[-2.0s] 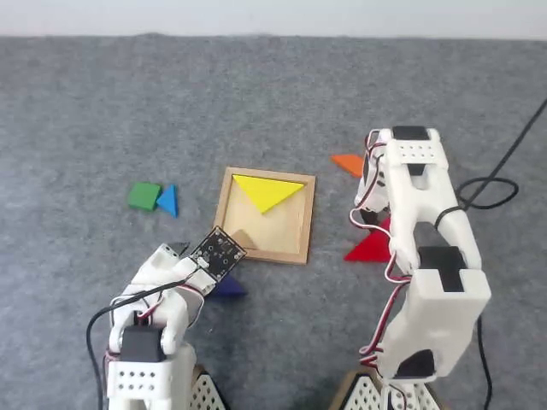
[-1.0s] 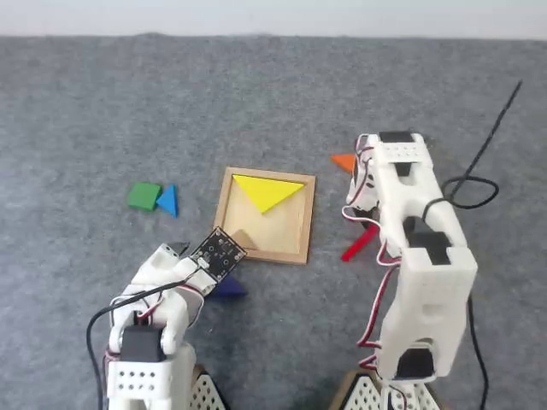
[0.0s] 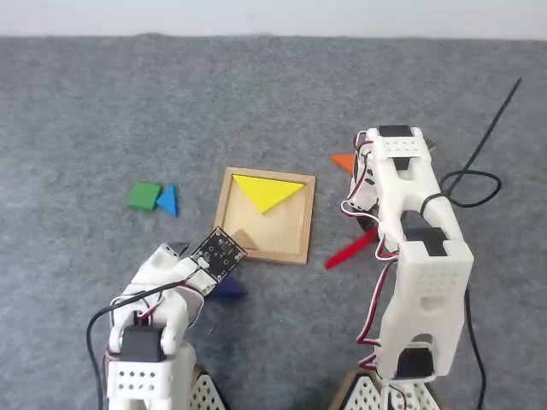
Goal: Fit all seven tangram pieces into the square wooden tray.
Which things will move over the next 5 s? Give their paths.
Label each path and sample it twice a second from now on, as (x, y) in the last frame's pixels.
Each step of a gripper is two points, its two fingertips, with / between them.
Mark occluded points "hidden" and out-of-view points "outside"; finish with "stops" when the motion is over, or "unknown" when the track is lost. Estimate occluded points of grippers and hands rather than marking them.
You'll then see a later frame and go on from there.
large red triangle: (360, 243) (349, 231) (335, 214) (292, 210) (249, 206) (234, 206) (238, 210) stops
left gripper: (187, 244)/(197, 254) (187, 244)/(197, 254) (187, 244)/(197, 254) (159, 238)/(174, 243) (131, 231)/(151, 232) (120, 229)/(142, 227) (120, 229)/(142, 227) (120, 229)/(142, 227) (143, 234)/(163, 236) (166, 239)/(184, 246) (179, 241)/(196, 255)
right gripper: (367, 228)/(375, 237) (355, 215)/(365, 224) (340, 196)/(350, 204) (293, 194)/(304, 200) (245, 193)/(259, 196) (227, 193)/(242, 195) (227, 193)/(246, 197) (259, 168)/(278, 173) (262, 194)/(280, 191) (265, 219)/(281, 210) (291, 226)/(309, 217)

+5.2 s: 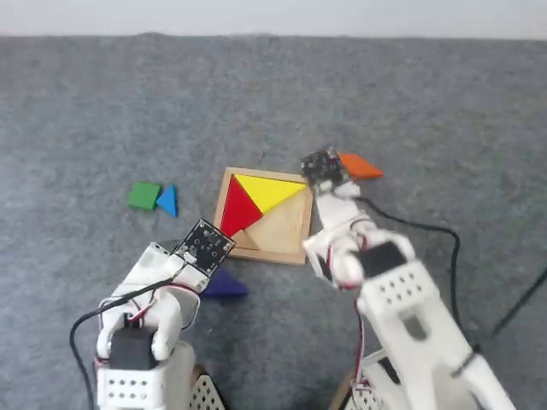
dark blue triangle: (220, 285) (220, 285) hidden hidden hidden (214, 294) (203, 289) (201, 288) (204, 293) stops
left gripper: (181, 242)/(199, 258) (208, 273)/(214, 306) (220, 278)/(224, 311) (223, 279)/(226, 311) (220, 278)/(223, 307) (217, 277)/(220, 303) (214, 272)/(218, 289) (199, 272)/(207, 286) (197, 280)/(207, 302) (202, 281)/(213, 306) (203, 280)/(214, 305)
right gripper: (308, 224)/(327, 216) (323, 225)/(343, 220) (329, 222)/(349, 217) stops

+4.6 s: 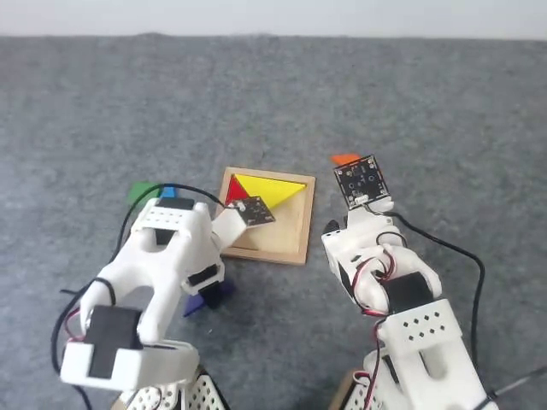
dark blue triangle: (204, 295) (204, 295) (204, 295) (205, 295) (207, 294) (212, 291) stops
left gripper: (203, 281)/(215, 306) (202, 280)/(214, 305) (201, 280)/(213, 304) (202, 278)/(214, 303) (204, 276)/(215, 299) (208, 275)/(217, 291) (208, 276)/(218, 295) (208, 276)/(220, 303) (209, 275)/(222, 304) (210, 275)/(224, 303) (212, 274)/(226, 300)

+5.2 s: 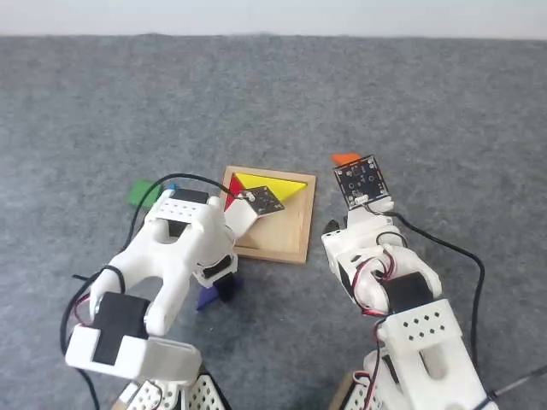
dark blue triangle: (215, 289) (219, 289) (225, 285) stops
left gripper: (213, 274)/(227, 299) (218, 274)/(231, 296) (223, 267)/(235, 283) (221, 268)/(234, 288) (218, 271)/(231, 297) (222, 271)/(237, 297) (227, 271)/(241, 296) (227, 270)/(242, 294) (228, 270)/(243, 292) (226, 270)/(241, 293) (224, 271)/(238, 295)

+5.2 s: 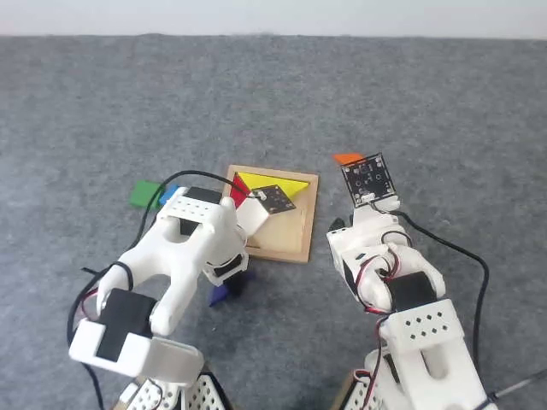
left gripper: (224, 272)/(238, 295) (224, 272)/(238, 294) (220, 270)/(231, 284) (216, 271)/(228, 293) (213, 274)/(228, 301) (219, 270)/(235, 296) (218, 268)/(233, 290) (219, 267)/(234, 288) (220, 268)/(234, 286) (219, 270)/(236, 292) (222, 274)/(238, 301)

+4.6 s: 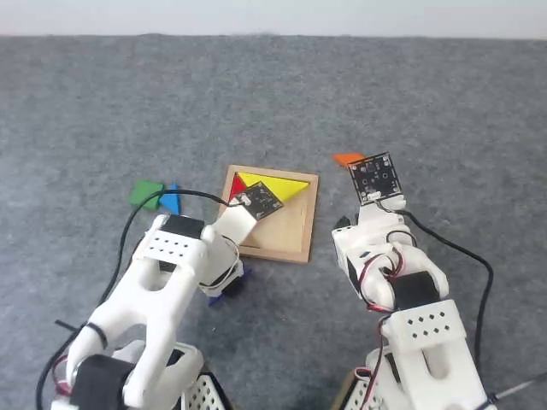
dark blue triangle: (225, 283) (230, 289) (231, 289) (232, 289) (233, 289) (235, 287) (242, 291) (241, 302) (239, 313) (242, 313) (244, 313)
left gripper: (219, 271)/(236, 294) (222, 275)/(238, 303) (225, 276)/(239, 302) (226, 276)/(239, 300) (226, 277)/(239, 298) (227, 275)/(239, 292) (234, 280)/(243, 298) (234, 292)/(240, 313) (232, 302)/(236, 324) (236, 303)/(239, 324) (241, 303)/(239, 325)

